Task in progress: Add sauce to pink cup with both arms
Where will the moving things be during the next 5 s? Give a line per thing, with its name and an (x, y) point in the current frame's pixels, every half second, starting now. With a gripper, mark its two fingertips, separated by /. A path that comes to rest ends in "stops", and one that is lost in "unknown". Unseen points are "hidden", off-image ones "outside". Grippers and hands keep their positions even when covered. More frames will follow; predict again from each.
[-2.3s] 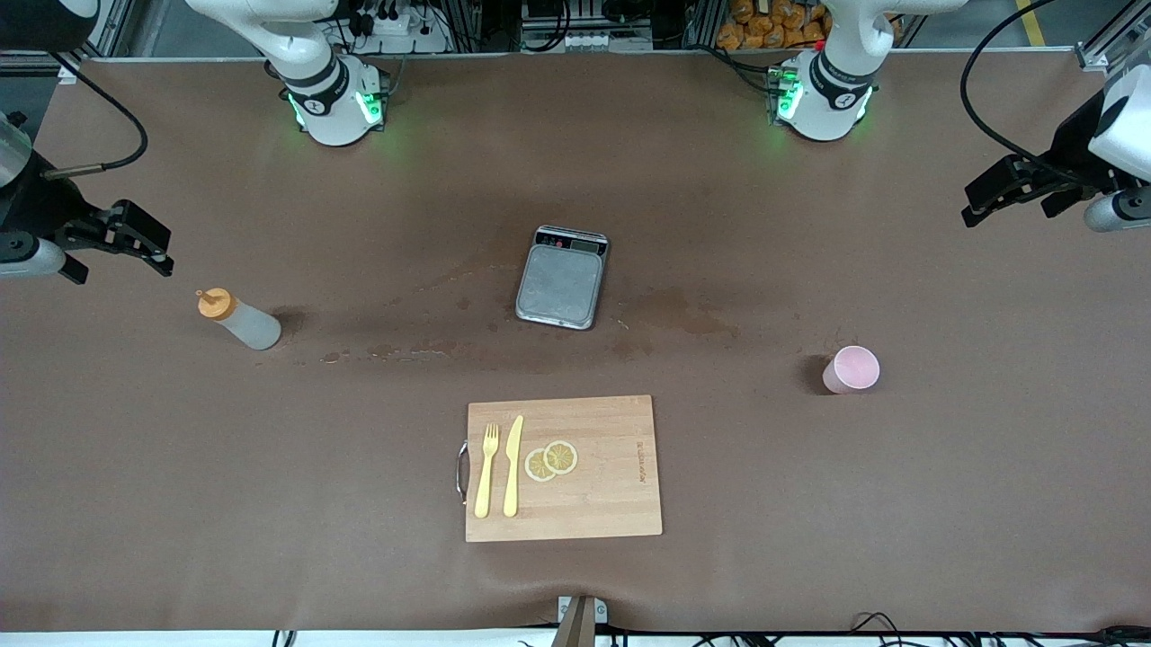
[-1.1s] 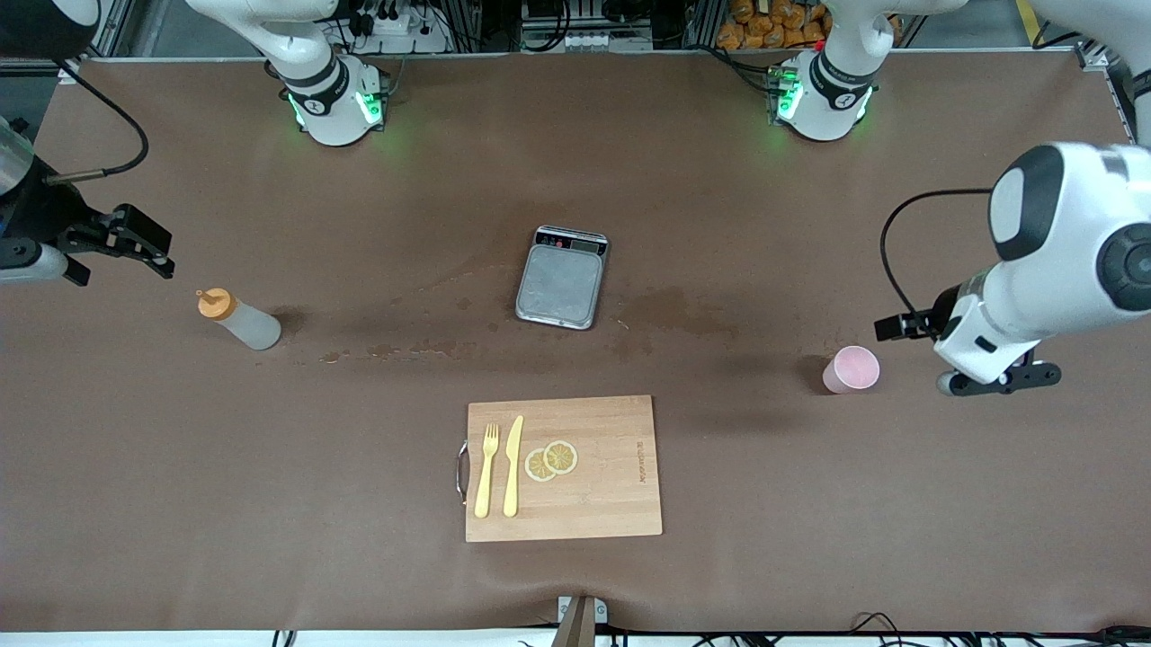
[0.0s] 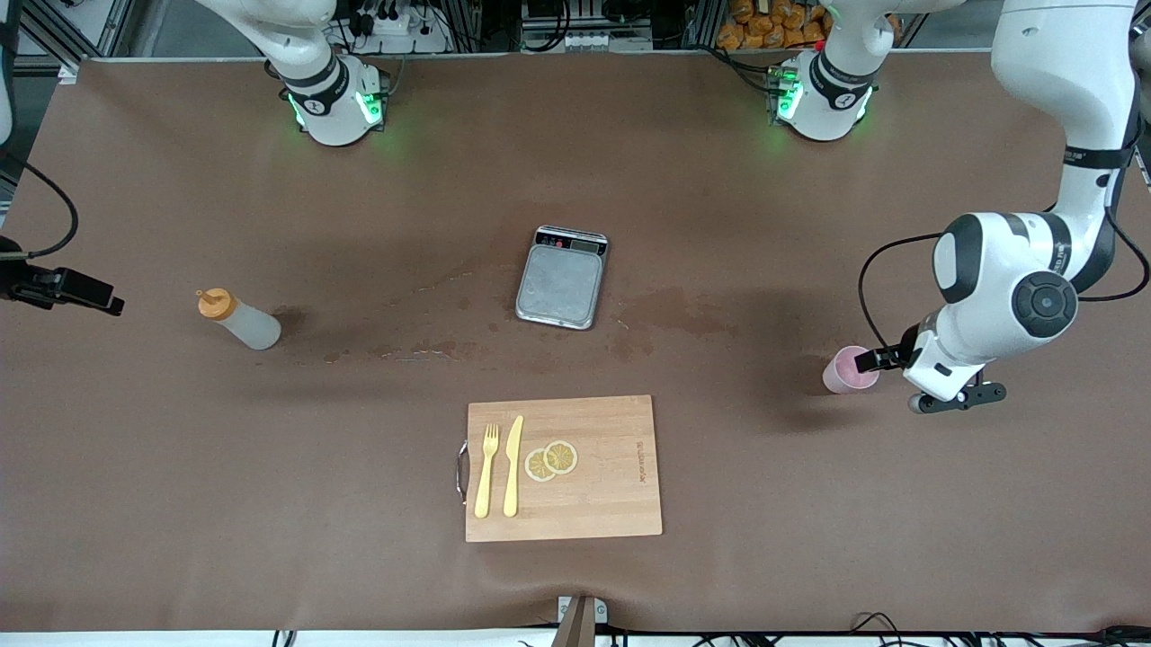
pink cup: (851, 370) (851, 370) (851, 370) (853, 371) (847, 372) (789, 359) (687, 321) (605, 284) (573, 281) (563, 280) (559, 279)
robot's left gripper: (862, 368)/(911, 359) (859, 369)/(899, 362) (858, 369)/(885, 364) (869, 370)/(871, 370) (870, 372)/(872, 372) (810, 358)/(812, 358) (705, 318)/(707, 318) (614, 268)/(615, 267) (589, 270)/(590, 269) (577, 265)/(578, 264) (571, 264)/(573, 263)
robot's right gripper: (55, 303)/(118, 309) (51, 309)/(105, 319) (55, 326)/(103, 338) (63, 326)/(105, 341) (90, 325)/(127, 341) (134, 321)/(160, 345) (182, 305)/(193, 349) (195, 305)/(191, 351) (215, 300)/(215, 346) (235, 297)/(240, 342) (243, 297)/(247, 334)

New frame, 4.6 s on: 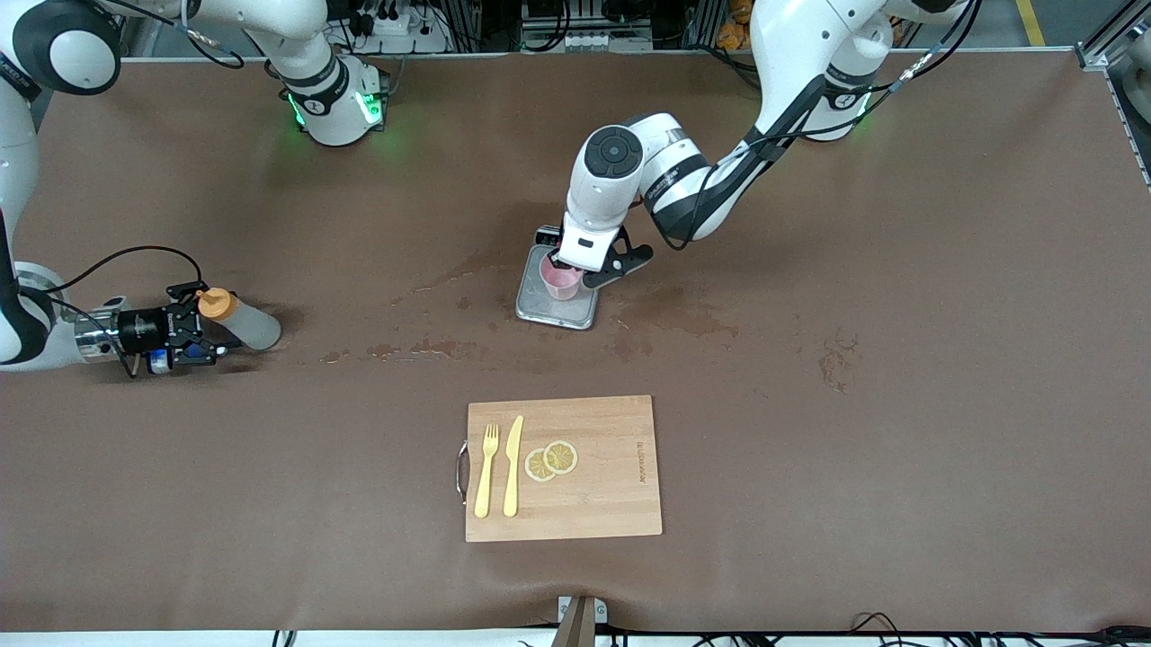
sauce bottle with orange cap: (243, 320) (244, 318) (250, 313) (267, 317) (283, 315) (309, 304) (335, 293) (361, 283) (396, 275) (437, 258) (456, 250)
robot's left gripper: (575, 264)/(577, 263) (572, 265)/(573, 265) (567, 271)/(580, 265) (555, 286)/(594, 265) (629, 307)/(672, 276) (767, 349)/(820, 322) (840, 332)/(902, 308) (937, 295)/(1005, 286) (957, 260)/(1028, 252) (962, 252)/(1035, 246) (963, 252)/(1036, 246)
robot's right gripper: (236, 296)/(241, 341) (246, 301)/(249, 330) (253, 300)/(256, 318) (273, 302)/(279, 321) (288, 299)/(297, 320) (304, 291)/(314, 313) (334, 280)/(344, 301) (366, 266)/(374, 288) (399, 257)/(404, 277) (436, 237)/(437, 258) (459, 225)/(458, 245)

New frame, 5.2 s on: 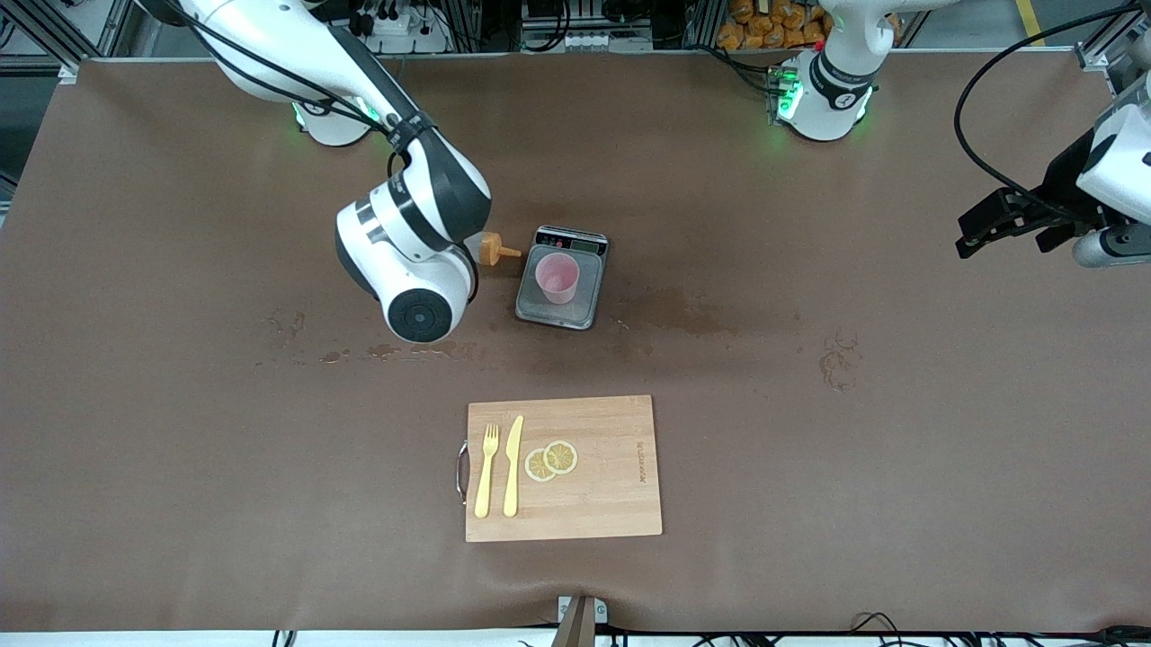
sauce bottle with orange cap: (462, 248) (463, 246) (454, 244) (447, 245) (445, 247) (447, 248) (427, 251) (384, 257) (335, 258) (270, 262) (226, 271)
robot's right gripper: (458, 228)/(456, 247) (455, 229)/(451, 248) (445, 227)/(441, 246) (431, 223)/(426, 243) (429, 225)/(423, 244) (435, 227)/(430, 247) (431, 230)/(427, 249) (381, 242)/(382, 263) (328, 240)/(335, 262) (277, 247)/(289, 268) (224, 254)/(238, 274)

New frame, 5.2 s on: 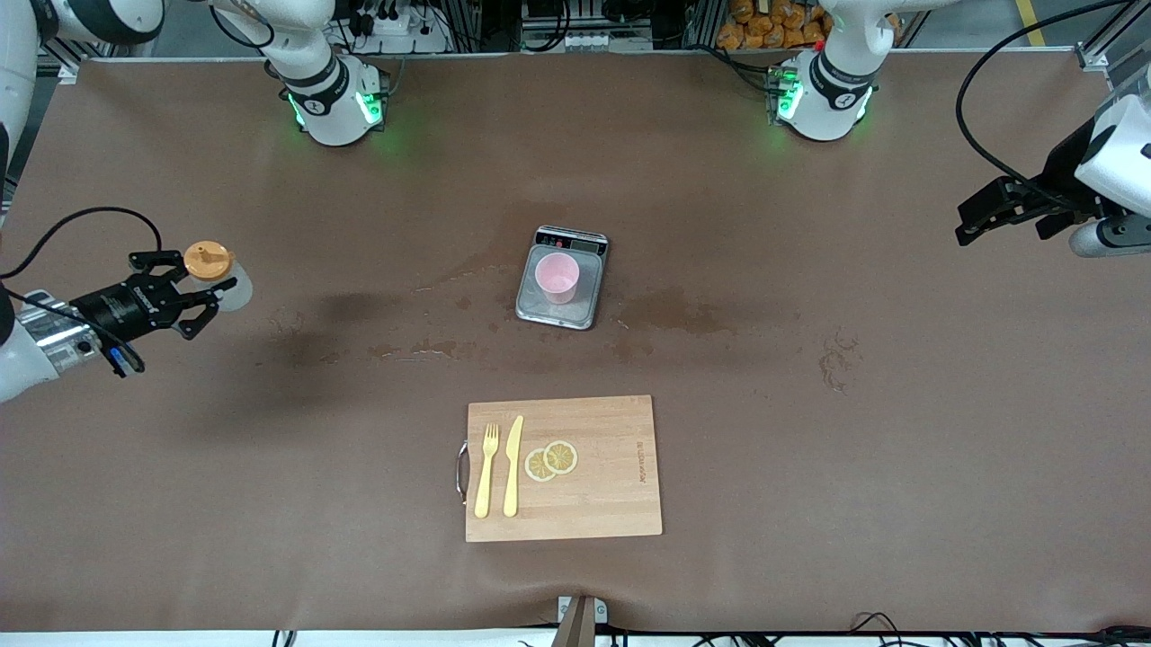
sauce bottle with orange cap: (218, 275) (228, 289) (240, 295) (256, 298) stops
robot's right gripper: (223, 260)/(237, 279) (229, 276)/(240, 292) (241, 280)/(250, 295) (260, 284)/(267, 297) (255, 279)/(272, 307) (205, 275)/(229, 313) (166, 273)/(188, 312) (133, 276)/(149, 310) (124, 270)/(162, 288) (113, 276)/(166, 291) (132, 284)/(189, 293)

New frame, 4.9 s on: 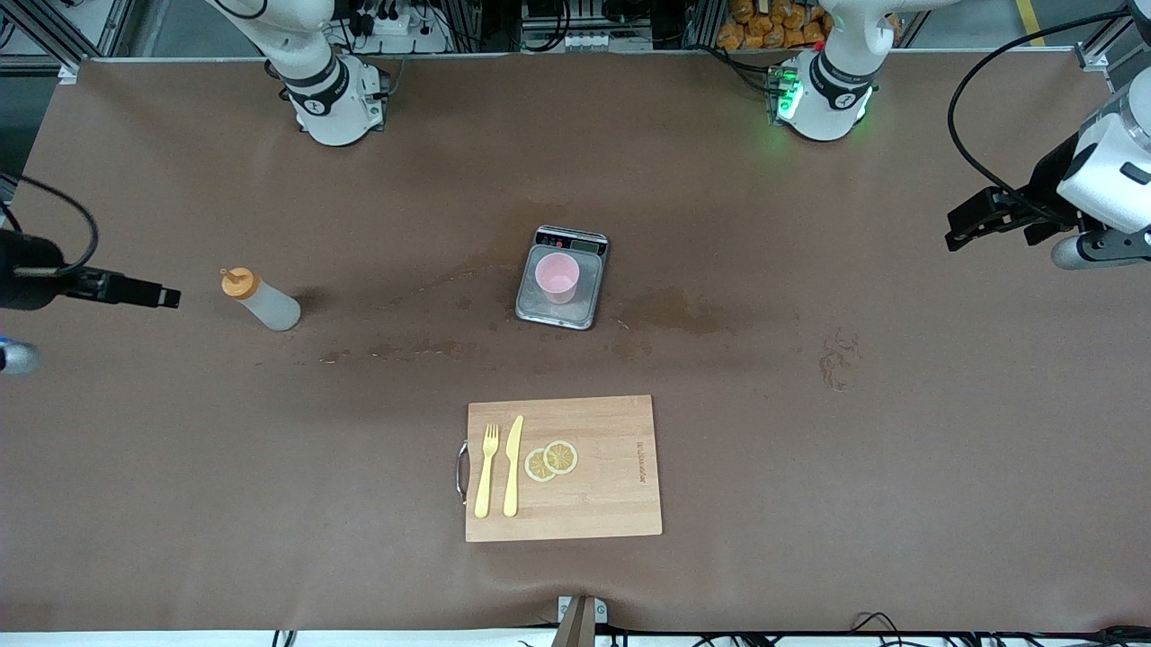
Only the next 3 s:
robot's right gripper: (123, 288)/(180, 298) (153, 255)/(213, 263) (142, 257)/(203, 265) (145, 258)/(206, 265) (139, 258)/(203, 265) (105, 261)/(171, 269) (31, 267)/(102, 275)

